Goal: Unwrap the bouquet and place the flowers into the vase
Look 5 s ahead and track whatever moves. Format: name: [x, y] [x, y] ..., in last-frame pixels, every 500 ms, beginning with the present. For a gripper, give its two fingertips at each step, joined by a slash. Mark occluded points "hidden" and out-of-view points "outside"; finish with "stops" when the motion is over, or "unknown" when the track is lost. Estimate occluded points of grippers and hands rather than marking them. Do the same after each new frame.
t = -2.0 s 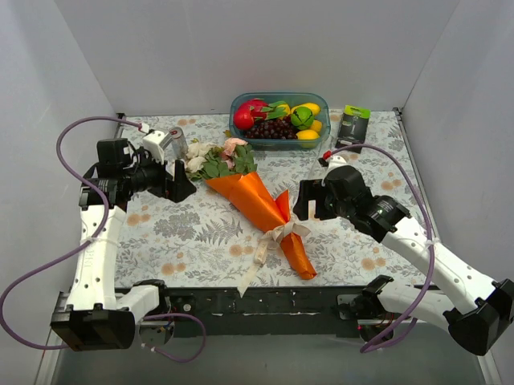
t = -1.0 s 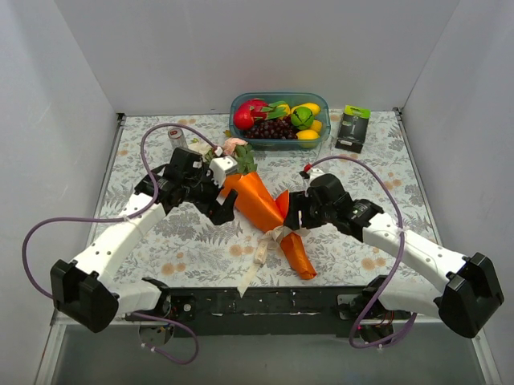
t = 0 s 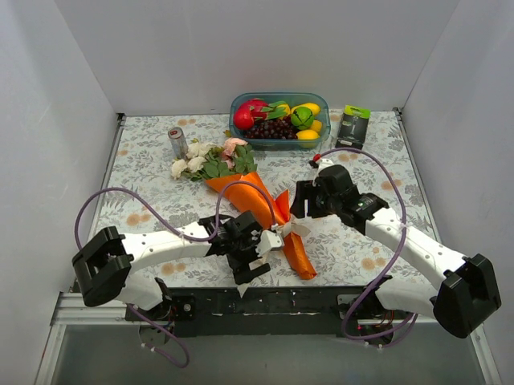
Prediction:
cream ribbon: [272, 249] [272, 248] [272, 247] [266, 245] [258, 243] [248, 242] [240, 245] stops
orange wrapping paper: [263, 217] [263, 217] [263, 217] [260, 220] [256, 223] [252, 227] [246, 231] stops
peach rose stem: [254, 194] [254, 194] [254, 194] [252, 195] [251, 197] [248, 198] stops
pink rose stem: [251, 201] [251, 201] [251, 201] [249, 202] [248, 203] [245, 204] [241, 206] stops
white rose stem: [235, 197] [235, 197] [235, 197] [234, 198] [232, 200] [230, 203] [227, 206] stops
robot's left gripper: [242, 256]/[250, 283] [251, 263]/[257, 282] [249, 267]/[249, 268] [222, 232]/[223, 233] [191, 234]/[192, 235] [179, 243]/[179, 244] [169, 245]/[170, 246] [169, 246]/[170, 247] [169, 247]/[170, 247] [170, 243]/[171, 244] [171, 242]/[171, 243]
robot's right gripper: [291, 210]/[308, 208] [296, 202]/[313, 200] [297, 201]/[313, 199] [293, 203]/[309, 201] [285, 212]/[300, 209] [273, 224]/[288, 218] [272, 229]/[286, 224] [258, 227]/[273, 224] [256, 231]/[269, 233] [253, 228]/[260, 229] [266, 223]/[266, 223]

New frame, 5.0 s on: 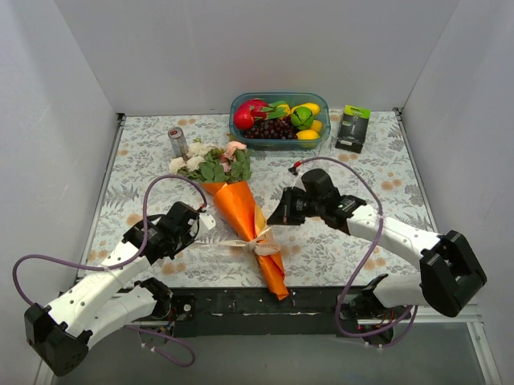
cream ribbon: [240, 243] [255, 225] [265, 232] [259, 238] stops
orange wrapping paper: [247, 231] [251, 230] [256, 230] [256, 230] [256, 230] [256, 230] [261, 227] [271, 217] [271, 212] [253, 216] [263, 226]
robot's left gripper: [171, 242]/[171, 243] [161, 226]/[162, 227] [144, 222]/[145, 222] [133, 183]/[160, 206] [205, 151]/[227, 173] [197, 161]/[221, 184] [186, 168]/[211, 190] [187, 169]/[213, 191] [185, 165]/[212, 185] [174, 145]/[204, 159] [179, 125]/[212, 138]
robot's right gripper: [268, 221]/[268, 221] [324, 186]/[324, 186] [373, 188]/[373, 188] [363, 167]/[390, 176] [286, 210]/[306, 205] [277, 211]/[292, 206] [280, 204]/[280, 204] [275, 170]/[275, 170] [262, 170]/[262, 170] [254, 248]/[254, 248] [252, 326]/[250, 317]

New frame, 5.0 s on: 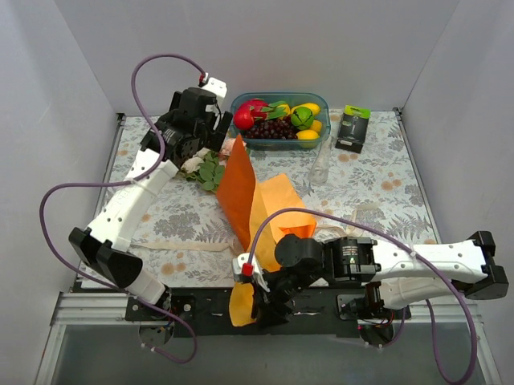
cream ribbon: [255, 239] [253, 239] [244, 239] stops
orange wrapping paper: [263, 226] [258, 227] [253, 222] [264, 223] [254, 224] [253, 229] [252, 240] [249, 235] [247, 228] [243, 231] [238, 235]
robot's left gripper: [180, 124]/[213, 136] [167, 111]/[203, 122] [124, 114]/[168, 120] [132, 118]/[173, 125] [123, 100]/[167, 108] [120, 95]/[165, 103] [122, 93]/[167, 101] [122, 93]/[167, 101] [126, 99]/[169, 107] [122, 102]/[166, 110] [118, 101]/[163, 110]
robot's right gripper: [253, 329]/[251, 318] [253, 336]/[250, 311] [293, 193]/[312, 186] [271, 198]/[284, 193] [254, 253]/[262, 244] [246, 306]/[249, 290] [237, 327]/[240, 308] [231, 331]/[234, 308] [251, 209]/[263, 197] [257, 214]/[267, 209] [239, 246]/[246, 240]

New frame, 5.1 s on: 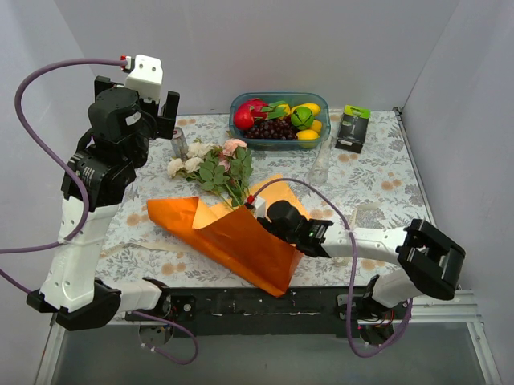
orange wrapping paper: [237, 236] [227, 244] [224, 266] [222, 270] [222, 269] [222, 271] [223, 270] [243, 262] [246, 265] [247, 271] [247, 274]
peach rose stem: [246, 197] [246, 198] [246, 199] [247, 200] [247, 200] [247, 200] [247, 200] [247, 187] [268, 116] [299, 63] [332, 32]
robot's left gripper: [118, 101]/[162, 110] [122, 102]/[166, 111] [124, 99]/[167, 110] [138, 123]/[176, 136] [156, 151]/[189, 166] [160, 172]/[191, 188] [158, 175]/[189, 191] [167, 207]/[191, 227] [175, 202]/[198, 223] [172, 201]/[196, 221] [170, 204]/[194, 224]
robot's right gripper: [236, 255]/[243, 248] [238, 290]/[245, 278] [267, 323]/[279, 307] [258, 230]/[275, 220] [248, 201]/[261, 193] [242, 200]/[253, 191] [248, 209]/[254, 204] [253, 194]/[253, 194] [270, 135]/[270, 135] [294, 96]/[294, 96] [330, 51]/[330, 51]

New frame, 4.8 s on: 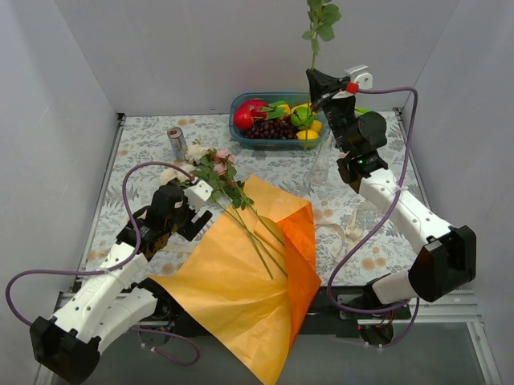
peach rose stem: [318, 40] [346, 23] [349, 25] [351, 28] [353, 33] [351, 56] [355, 56] [362, 40] [368, 34] stops
robot's right gripper: [311, 68]/[311, 68] [338, 50]/[338, 50] [348, 55]/[348, 55] [343, 68]/[343, 68] [344, 58]/[344, 58] [339, 78]/[339, 78] [338, 91]/[338, 91] [353, 57]/[353, 57] stops

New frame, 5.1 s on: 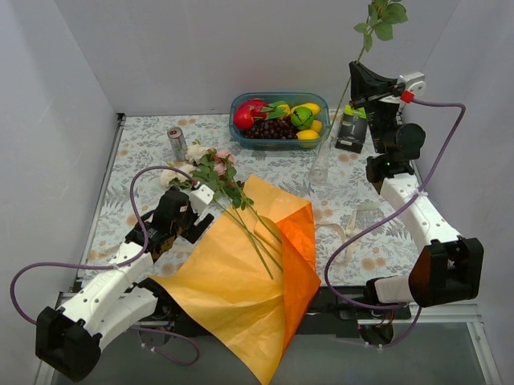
peach rose stem: [369, 36] [361, 54] [353, 72] [353, 81] stops
pink rose stem: [247, 196] [247, 196] [247, 196] [247, 196] [247, 196] [247, 196] [247, 196] [247, 196] [241, 185] [232, 169] [226, 158]
robot's left gripper: [173, 207]/[196, 226] [173, 207]/[196, 226] [173, 207]/[196, 225] [172, 205]/[196, 224] [172, 204]/[196, 222] [172, 203]/[196, 221] [161, 191]/[189, 204] [157, 184]/[187, 196] stops
robot's right gripper: [355, 61]/[355, 61] [351, 70]/[351, 70] [339, 99]/[339, 99] [333, 115]/[337, 114] [328, 119]/[341, 116] [321, 126]/[337, 119] [258, 165]/[266, 153] [248, 209]/[253, 198] [247, 210]/[252, 201] [250, 208]/[250, 208] [236, 161]/[236, 161]

